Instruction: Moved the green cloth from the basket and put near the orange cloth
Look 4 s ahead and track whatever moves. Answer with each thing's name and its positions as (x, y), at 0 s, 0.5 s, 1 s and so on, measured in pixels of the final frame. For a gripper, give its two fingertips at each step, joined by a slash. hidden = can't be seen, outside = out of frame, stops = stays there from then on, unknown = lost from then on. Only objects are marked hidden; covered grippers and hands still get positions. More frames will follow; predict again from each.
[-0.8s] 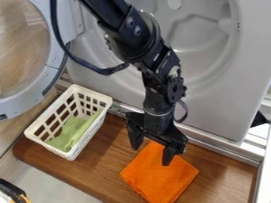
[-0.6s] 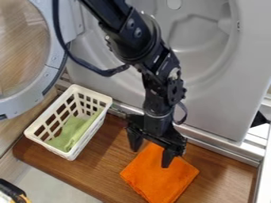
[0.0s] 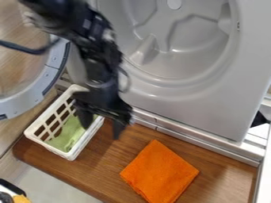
green cloth: (74, 132) (74, 132) (74, 133) (74, 134) (76, 129) (113, 133) (149, 144) (149, 148) (148, 147)
black robot gripper: (86, 128)/(116, 139) (56, 132)/(85, 140) (56, 139)/(75, 145) (64, 144)/(71, 146) (63, 131)/(68, 132) (95, 124)/(100, 125) (137, 134)/(142, 136) (136, 149)/(141, 151) (131, 150)/(144, 155)

